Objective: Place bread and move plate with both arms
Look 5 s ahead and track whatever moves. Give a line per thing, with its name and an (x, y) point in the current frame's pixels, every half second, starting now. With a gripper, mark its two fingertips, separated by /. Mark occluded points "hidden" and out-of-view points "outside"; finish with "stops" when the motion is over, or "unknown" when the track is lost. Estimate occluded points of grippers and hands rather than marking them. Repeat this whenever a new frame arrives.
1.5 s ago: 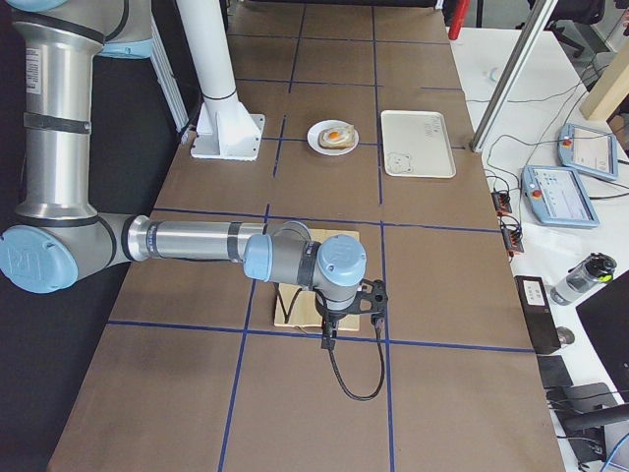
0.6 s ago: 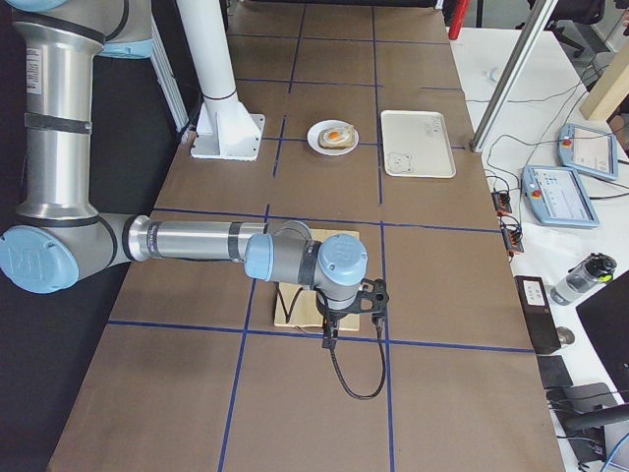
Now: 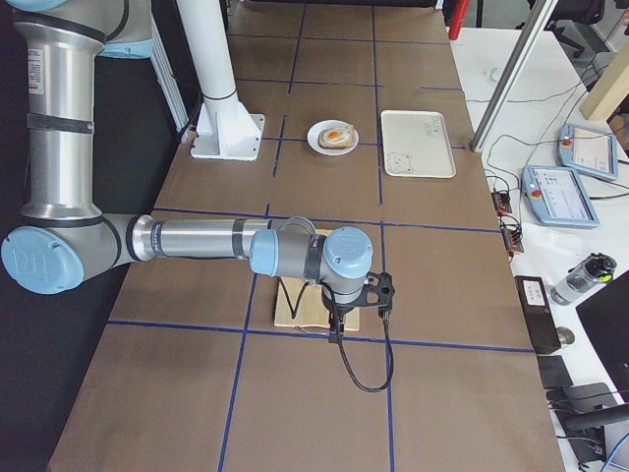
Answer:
left gripper: (335, 343)/(335, 336) (340, 324)/(340, 317) (345, 305)/(345, 298) (343, 297)/(343, 288) (334, 299)/(336, 288) (326, 301)/(328, 288) stops

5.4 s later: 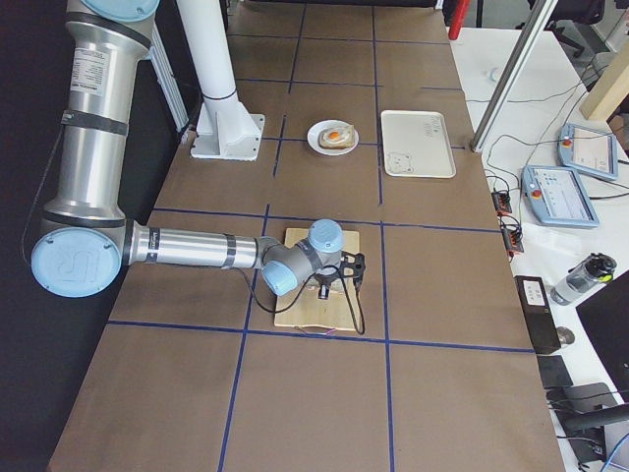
plain bread slice: (325, 273) (337, 251) (351, 210) (365, 158) (358, 136) (341, 130) (337, 130) (336, 132) (335, 134) (335, 134) hidden
left gripper: (323, 298)/(324, 289) (332, 272)/(333, 264) (345, 226)/(346, 218) (362, 166)/(362, 159) (355, 142)/(355, 136) (337, 135)/(337, 130) (333, 137)/(333, 130) (334, 142)/(334, 133) (340, 149)/(340, 139) (363, 162)/(363, 155) (378, 188)/(381, 181)

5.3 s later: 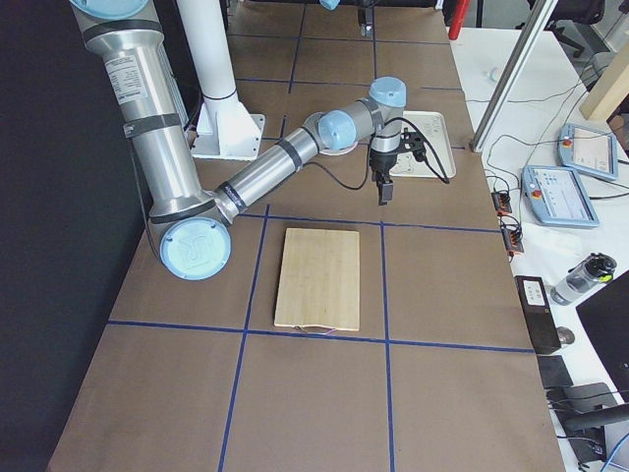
plain bread slice: hidden hidden (335, 134) (335, 134) (335, 134) (335, 134) (335, 134) (339, 132) (351, 126) (363, 121) (395, 123)
white plate with egg toast: (333, 138) (333, 138) (333, 138) (333, 138) (333, 138) (333, 138) (333, 138) (337, 136) (349, 130) (360, 124) (392, 126)
left gripper: (383, 206)/(388, 200) (375, 230)/(383, 225) (369, 246)/(379, 242) (367, 247)/(377, 243) (365, 249)/(376, 246) (364, 251)/(374, 248) (362, 252)/(373, 250) (361, 254)/(372, 252) (360, 256)/(370, 256) (358, 259)/(369, 259) (355, 268)/(365, 268)
right gripper: (364, 36)/(370, 34) (348, 67)/(356, 63) (336, 93)/(345, 90) (330, 114)/(337, 110) (329, 118)/(335, 114) (328, 121)/(333, 118) (328, 123)/(332, 120) (331, 122)/(335, 119) (340, 116)/(344, 113) (349, 110)/(353, 107) (376, 115)/(380, 112)

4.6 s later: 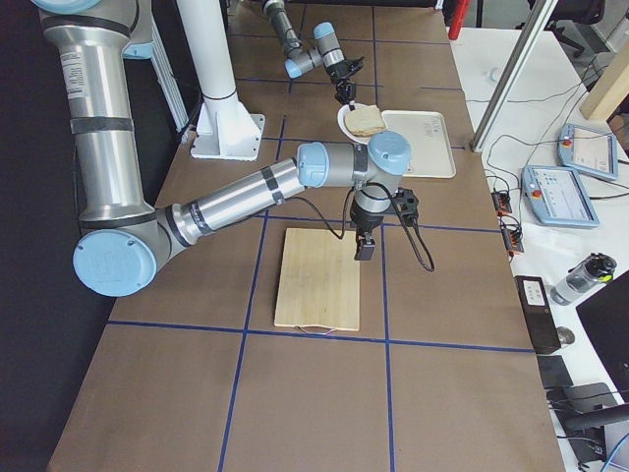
plain bread slice: (365, 120) (400, 123) (422, 126) (421, 128) stops
white plate with egg toast: (362, 123) (397, 127) (420, 130) stops
left gripper: (358, 260)/(369, 260) (355, 269)/(364, 269) (353, 276)/(362, 276) (353, 279)/(362, 280) (354, 282)/(363, 283) (353, 286)/(362, 287) (344, 299)/(351, 298) (333, 315)/(336, 312) (321, 332)/(322, 326) stops
right gripper: (350, 109)/(354, 106) (380, 116)/(384, 113) (397, 119)/(403, 115) (389, 112)/(400, 107) (381, 105)/(397, 100) (373, 74)/(384, 74) outside outside outside outside outside

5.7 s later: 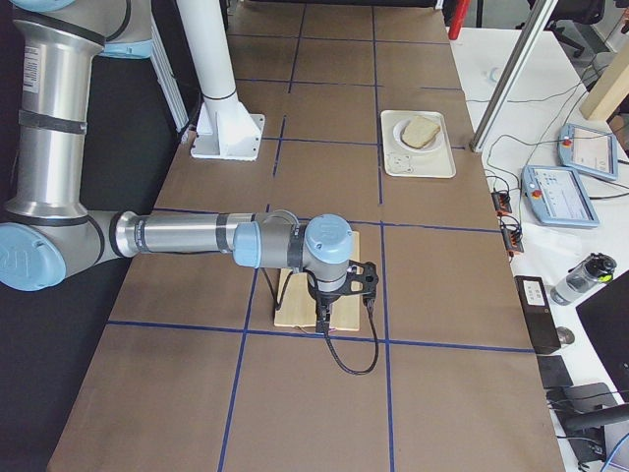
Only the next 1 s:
left gripper: (322, 332)/(323, 326) (320, 339)/(321, 333) (317, 345)/(318, 338)

